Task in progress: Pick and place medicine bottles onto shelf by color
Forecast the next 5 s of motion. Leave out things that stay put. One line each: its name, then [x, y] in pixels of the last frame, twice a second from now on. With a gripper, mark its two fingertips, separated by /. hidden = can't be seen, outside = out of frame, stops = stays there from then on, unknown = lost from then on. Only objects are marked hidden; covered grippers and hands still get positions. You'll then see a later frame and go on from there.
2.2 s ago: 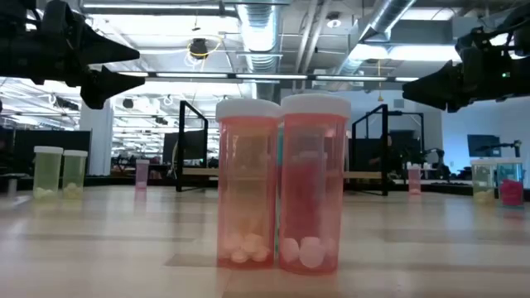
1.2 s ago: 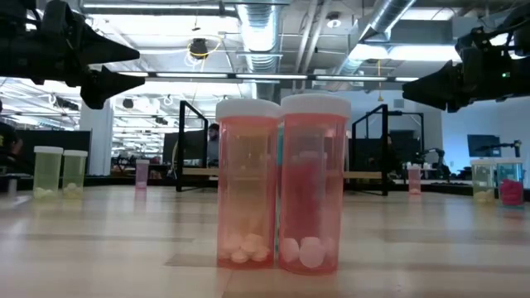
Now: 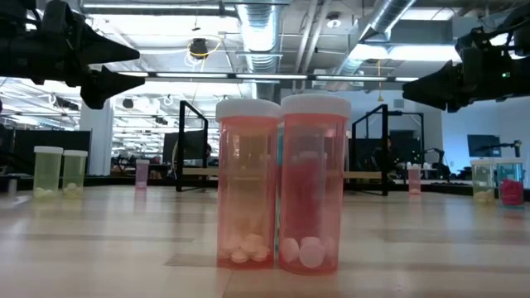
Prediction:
robot's right gripper: [403, 92]/[403, 100] [403, 92]/[403, 100] [402, 96]/[404, 101] [405, 80]/[415, 88] [399, 67]/[413, 75] [407, 101]/[429, 110] [418, 122]/[445, 129] [412, 136]/[432, 138] [416, 147]/[432, 149] [408, 159]/[428, 163] [406, 174]/[429, 178]

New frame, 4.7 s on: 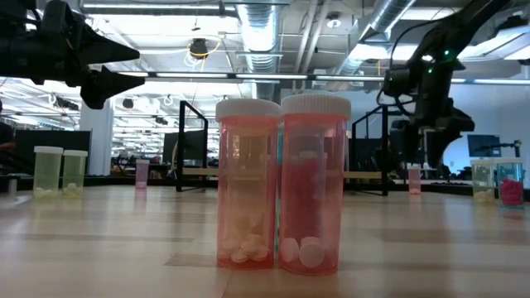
small pink medicine bottle: [414, 179] [414, 179] [414, 179] [414, 178] [413, 178] [412, 154] [411, 130] [410, 115] hidden hidden hidden
robot's right gripper: [407, 166]/[429, 170] [404, 174]/[426, 178] [407, 174]/[424, 178] [410, 175]/[420, 177] [407, 174]/[416, 176] [411, 149]/[423, 147] [423, 119]/[437, 114] [401, 109]/[416, 106] [371, 113]/[387, 111] [329, 125]/[342, 126] [320, 131]/[329, 132]

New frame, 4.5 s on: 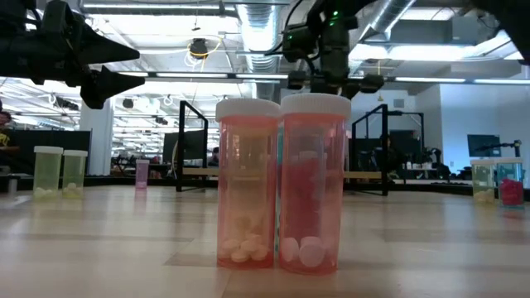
robot's right gripper: [329, 125]/[342, 126] [320, 131]/[329, 132] [319, 132]/[325, 131] [324, 143]/[329, 143] [328, 152]/[331, 152] [329, 155]/[332, 155] [328, 155]/[331, 155] [326, 155]/[332, 155] [332, 155]/[340, 154] [331, 141]/[340, 141] [327, 133]/[343, 133]

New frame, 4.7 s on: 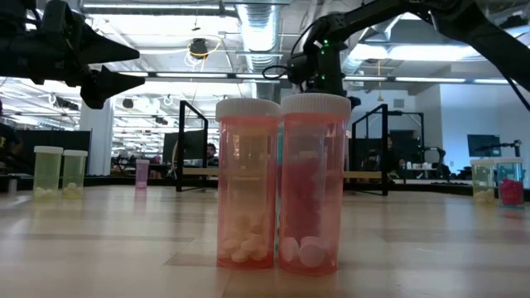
robot's right gripper: [333, 135]/[344, 136] [319, 129]/[337, 130] [311, 120]/[334, 121] [329, 102]/[356, 107] [306, 122]/[347, 131] [297, 148]/[342, 155] [297, 160]/[339, 167] [299, 162]/[331, 167] [303, 162]/[328, 166] [316, 154]/[341, 158] [319, 131]/[342, 135]

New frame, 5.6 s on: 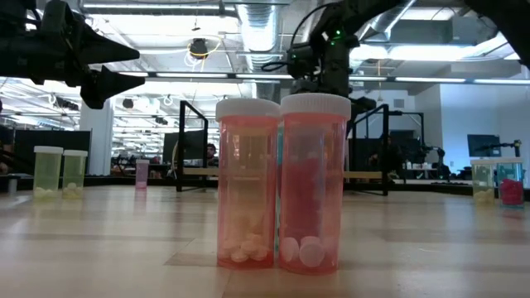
robot's right gripper: [326, 137]/[344, 141] [332, 139]/[344, 143] [338, 142]/[345, 144] [347, 144]/[352, 145] [345, 144]/[348, 145] [345, 149]/[348, 151] [343, 150]/[346, 151] [337, 150]/[341, 151] [335, 136]/[344, 137] [322, 116]/[342, 116] [298, 104]/[327, 108]

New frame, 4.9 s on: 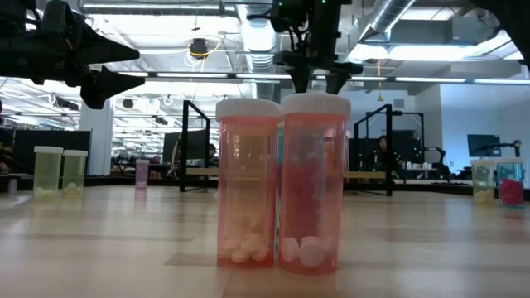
robot's right gripper: [301, 106]/[328, 110] [282, 98]/[317, 106] [270, 120]/[309, 131] [265, 164]/[309, 170] [267, 165]/[305, 170] [283, 167]/[298, 168] [292, 141]/[310, 142] [298, 133]/[313, 133] [305, 140]/[316, 140] [301, 142]/[311, 143] [303, 144]/[312, 145]

